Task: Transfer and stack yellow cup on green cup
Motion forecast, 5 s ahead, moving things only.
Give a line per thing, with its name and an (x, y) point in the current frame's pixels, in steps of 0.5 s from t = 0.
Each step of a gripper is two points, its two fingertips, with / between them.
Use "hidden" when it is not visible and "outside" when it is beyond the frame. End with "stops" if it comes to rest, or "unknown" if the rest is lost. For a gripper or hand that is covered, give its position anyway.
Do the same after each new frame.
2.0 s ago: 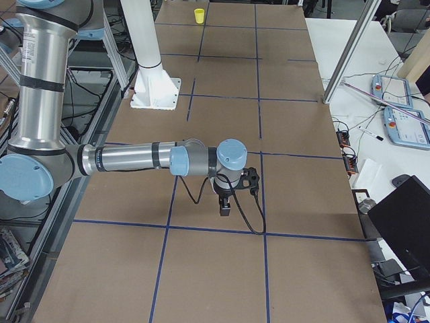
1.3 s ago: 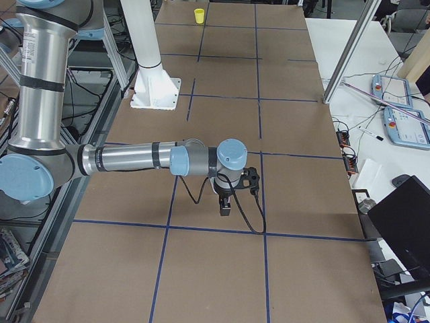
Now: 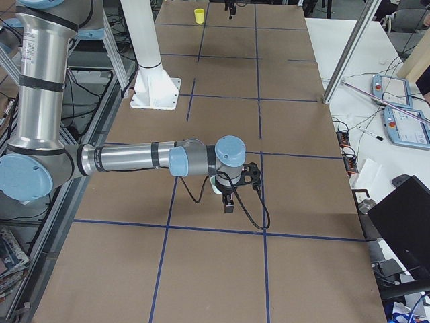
yellow cup: (200, 16) (200, 16) (200, 16) (200, 16) (200, 16) (200, 16) (200, 16) (200, 16) (199, 14) (198, 9) (215, 13)
robot's left gripper: (224, 12)/(228, 20) (222, 17)/(229, 25) (217, 18)/(226, 25) (207, 10)/(218, 14) (200, 11)/(211, 11) (196, 17)/(206, 17) (194, 19)/(204, 19) (192, 19)/(202, 19) (192, 16)/(201, 16) (193, 10)/(200, 10) (206, 6)/(214, 8)
robot's right gripper: (223, 186)/(227, 209) (223, 186)/(227, 208) (225, 185)/(229, 207) (227, 182)/(231, 204) (225, 182)/(230, 203) (222, 183)/(226, 205) (221, 183)/(225, 205) (219, 181)/(223, 203) (218, 179)/(223, 201) (219, 178)/(223, 199) (220, 167)/(226, 188)

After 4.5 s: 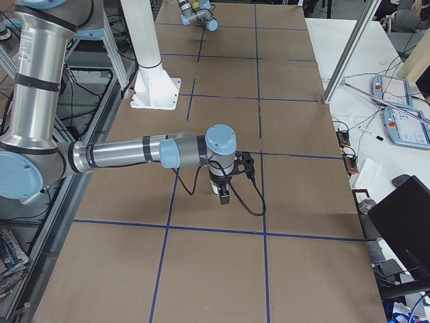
yellow cup: (198, 9) (215, 13) (233, 17) (251, 21) (254, 33) (256, 46) (258, 55) hidden hidden (219, 75) (218, 75)
robot's left gripper: (193, 10)/(200, 10) (206, 6)/(214, 8) (229, 11)/(236, 15) (248, 22)/(255, 27) (264, 36)/(267, 42) (265, 53)/(264, 59) (253, 65)/(246, 69) (237, 73)/(228, 75) (228, 79)/(218, 81) (223, 82)/(213, 83) (222, 82)/(211, 83)
robot's right gripper: (219, 178)/(223, 199) (220, 167)/(226, 188) (220, 162)/(227, 183) (231, 141)/(237, 161) (237, 108)/(242, 126) (234, 87)/(237, 105) (231, 78)/(233, 94) (235, 72)/(235, 88) (229, 69)/(229, 84) (225, 67)/(225, 82) (222, 70)/(222, 84)

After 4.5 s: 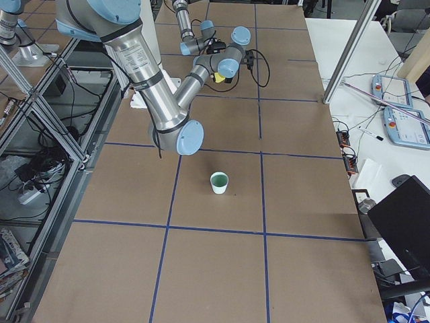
yellow cup: (219, 75) (218, 75) (218, 75) (217, 75) (217, 77) (221, 81) (233, 90) (237, 115) (239, 146) (233, 162) (224, 170)
robot's left gripper: (223, 82)/(213, 83) (222, 82)/(211, 83) (222, 82)/(211, 83) (222, 81)/(211, 83) (223, 80)/(210, 82) (223, 80)/(209, 82) (223, 80)/(209, 82) (223, 80)/(209, 82) (225, 84)/(213, 86) (228, 84)/(217, 87) (232, 80)/(223, 85)
robot's right gripper: (225, 67)/(225, 82) (222, 70)/(222, 84) (220, 72)/(220, 86) (220, 75)/(220, 84) (219, 80)/(219, 81) (220, 81)/(220, 81) (228, 90)/(228, 91) (244, 117)/(244, 117) (243, 151)/(243, 152) (225, 171)/(224, 172) (220, 175)/(220, 176)

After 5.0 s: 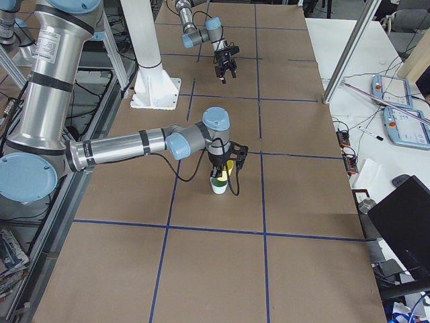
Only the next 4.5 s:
yellow cup: (224, 170) (222, 174) (220, 178) stops
robot's left gripper: (232, 80)/(223, 85) (236, 71)/(229, 77) (243, 58)/(239, 64) (250, 38)/(249, 45) (252, 14)/(249, 20) outside/(244, 1) outside stops
robot's right gripper: (220, 175)/(220, 176) (219, 176)/(219, 177) (221, 170)/(216, 183) (226, 168)/(221, 186) (238, 172)/(234, 191) (240, 180)/(237, 201) (240, 182)/(238, 203) (237, 184)/(235, 205) (239, 183)/(240, 205) (240, 183)/(242, 205)

